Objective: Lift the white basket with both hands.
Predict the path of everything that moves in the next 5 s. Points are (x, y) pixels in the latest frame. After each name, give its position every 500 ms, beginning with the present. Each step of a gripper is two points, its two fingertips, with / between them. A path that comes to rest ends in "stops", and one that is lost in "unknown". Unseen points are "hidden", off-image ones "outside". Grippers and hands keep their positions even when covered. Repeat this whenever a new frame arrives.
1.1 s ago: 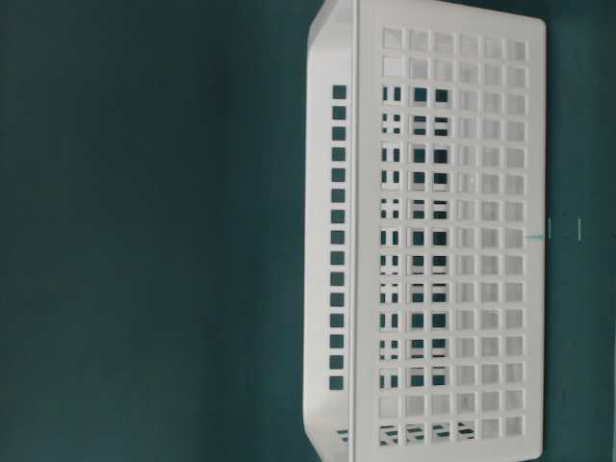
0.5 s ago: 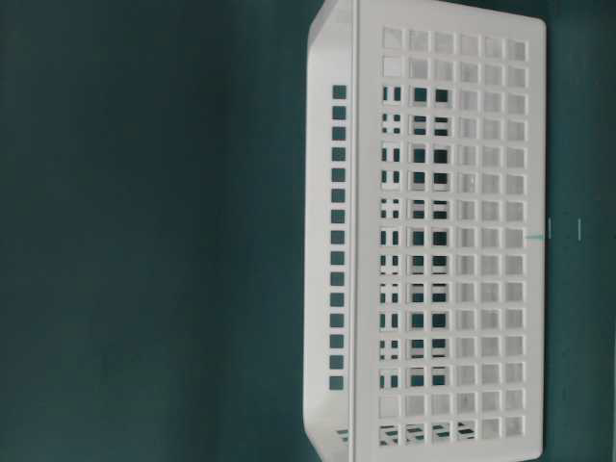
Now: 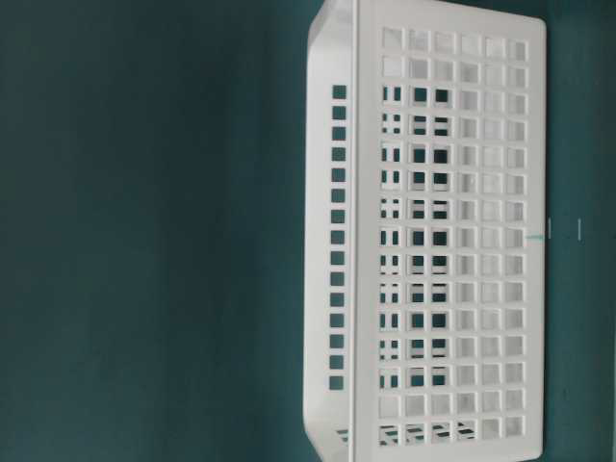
white plastic basket: (423, 234) (423, 234) (423, 234) (423, 234) (423, 234) (423, 234) (423, 234) (423, 233) (423, 231) (421, 233) (407, 234)
left gripper: outside outside outside outside (224, 424)/(224, 429) (299, 412)/(299, 418) (384, 392)/(384, 397) (413, 405)/(408, 409) (425, 426)/(409, 429) (425, 428)/(408, 431) (411, 434)/(394, 436)
right gripper: outside outside outside outside (272, 44)/(272, 49) (327, 50)/(327, 54) (403, 66)/(403, 70) (418, 63)/(413, 67) (428, 40)/(408, 47) (425, 42)/(405, 49) (408, 38)/(389, 47)

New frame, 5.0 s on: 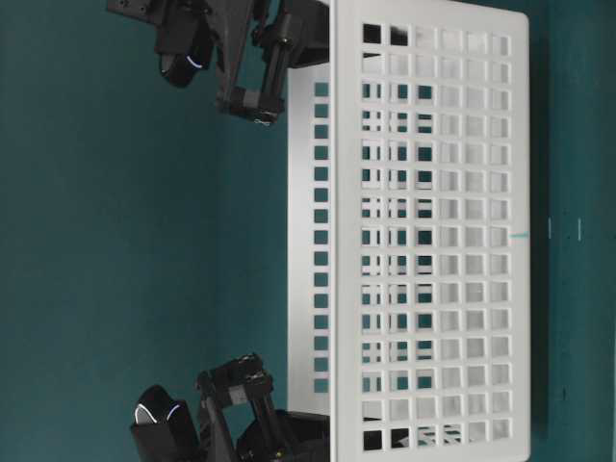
white plastic basket: (407, 234) (432, 234) (460, 237) (478, 237) (497, 239) (508, 238) (516, 239) (518, 239) (516, 239) (520, 239) (512, 266)
left gripper: (411, 434)/(394, 436) (436, 459)/(414, 457) (456, 460)/(431, 460) (471, 460)/(444, 460) (487, 460)/(459, 460) (494, 460)/(466, 460) (506, 460)/(478, 460) (504, 460)/(489, 460) (513, 453)/(510, 458) outside outside
right gripper: (408, 38)/(389, 47) (431, 18)/(416, 34) (457, 3)/(438, 9) (473, 0)/(452, 0) (496, 0)/(471, 0) (506, 0)/(480, 0) (510, 0)/(483, 0) (518, 0)/(496, 0) (523, 29)/(519, 34) (379, 15)/(376, 22) (256, 24)/(182, 67)

